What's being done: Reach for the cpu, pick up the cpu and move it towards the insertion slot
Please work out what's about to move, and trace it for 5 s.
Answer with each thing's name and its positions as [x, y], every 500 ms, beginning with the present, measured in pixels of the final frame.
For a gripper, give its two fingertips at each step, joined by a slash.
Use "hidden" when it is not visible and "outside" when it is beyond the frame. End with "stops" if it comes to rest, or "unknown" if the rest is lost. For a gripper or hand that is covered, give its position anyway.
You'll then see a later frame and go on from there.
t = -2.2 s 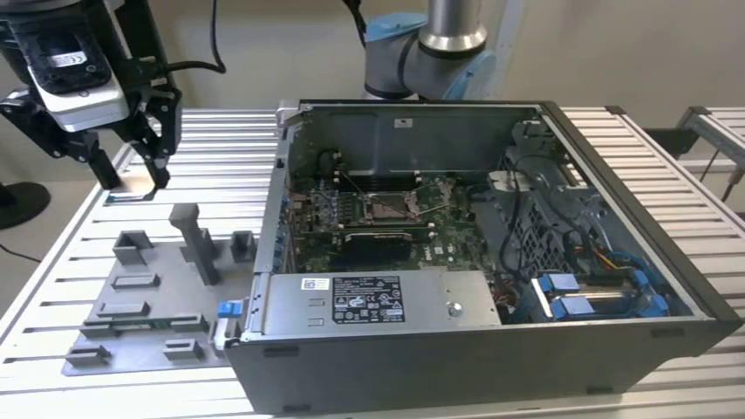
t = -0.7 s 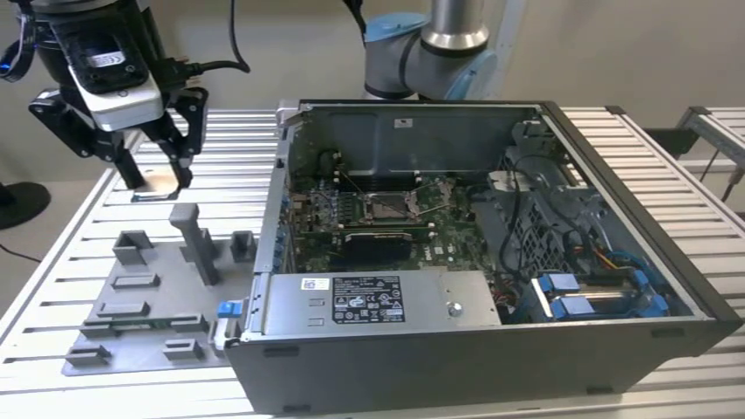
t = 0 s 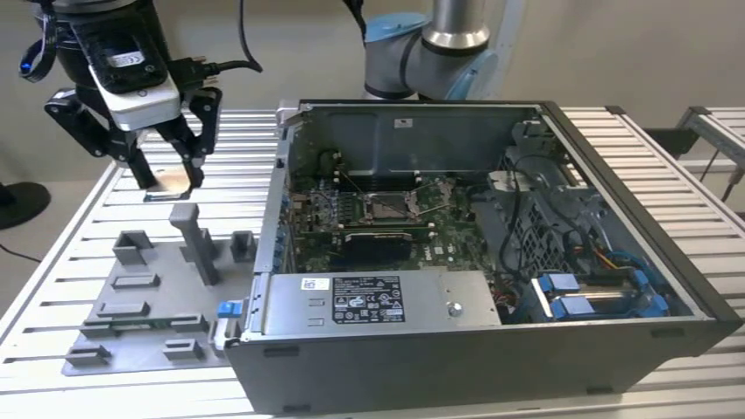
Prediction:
square CPU chip: [170, 184] [179, 183] [190, 183] [202, 182] [215, 182] [227, 182] [238, 182] [248, 182] [258, 181] [266, 181] [274, 180]
gripper: [174, 183]/[174, 183] [184, 183]/[184, 183] [194, 183]/[194, 183] [206, 183]/[206, 183] [219, 182]/[219, 182] [231, 182]/[231, 182] [243, 182]/[243, 182] [253, 182]/[253, 182] [262, 181]/[262, 181] [271, 181]/[271, 181] [279, 181]/[279, 181]

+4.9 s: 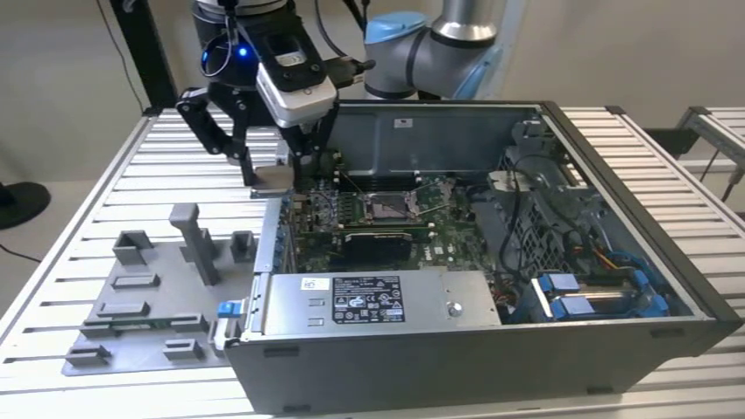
square CPU chip: [272, 180] [281, 180] [290, 180] [299, 180] [307, 179] [317, 179] [328, 179] [336, 178] [345, 178] [353, 178] [361, 178]
gripper: [277, 181]/[277, 181] [285, 181]/[285, 181] [294, 180]/[294, 180] [302, 180]/[302, 180] [311, 180]/[311, 180] [321, 180]/[321, 180] [331, 180]/[331, 180] [339, 179]/[339, 179] [348, 179]/[348, 179] [356, 179]/[356, 179] [363, 179]/[363, 179]

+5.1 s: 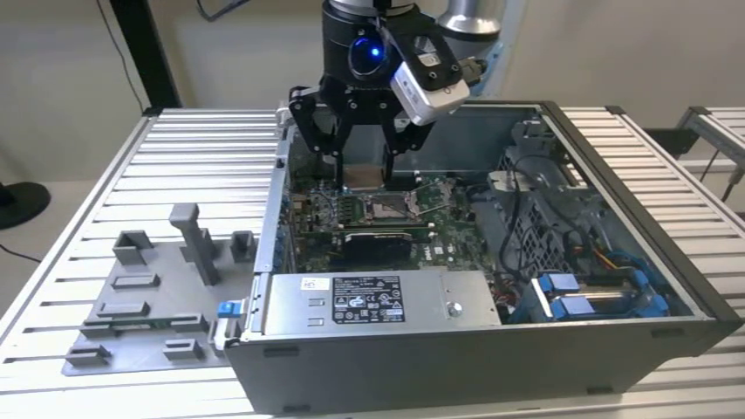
square CPU chip: [362, 178] [373, 177] [386, 177] [403, 177] [416, 176] [426, 176] [426, 175] [425, 174] [425, 173] [424, 170] [423, 167]
gripper: [365, 179]/[365, 179] [373, 179]/[373, 179] [388, 178]/[388, 178] [404, 178]/[404, 178] [419, 178]/[419, 178] [426, 178]/[426, 178] [426, 178]/[426, 178] [425, 176]/[425, 176] [425, 174]/[425, 174] [424, 172]/[424, 172] [423, 168]/[423, 168]

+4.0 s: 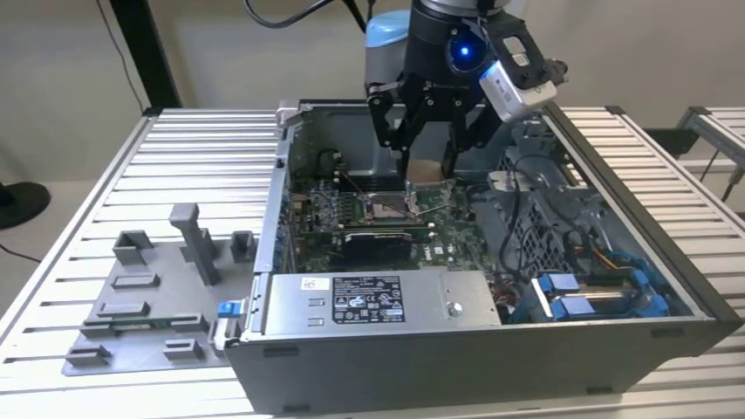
square CPU chip: [425, 173] [424, 170] [423, 167] [422, 163] [420, 160] [419, 157] [418, 155] [417, 152] stops
gripper: [425, 174]/[425, 174] [424, 172]/[424, 172] [423, 168]/[423, 168] [422, 165]/[422, 165] [421, 161]/[421, 161] [420, 159]/[420, 159] [419, 156]/[419, 156] [418, 154]/[418, 154] [418, 153]/[418, 153] stops

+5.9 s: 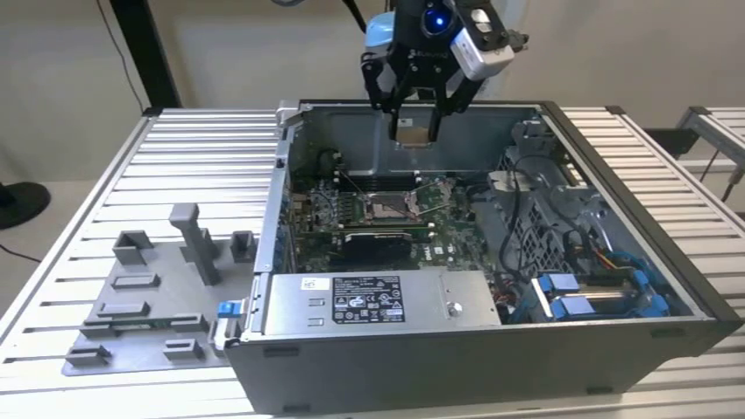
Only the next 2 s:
square CPU chip: [412, 137] [410, 132] [409, 127] [406, 124] [404, 122]
gripper: [413, 138]/[413, 138] [411, 133]/[411, 133] [409, 128]/[409, 128] [406, 125]/[406, 125] [404, 122]/[404, 122]

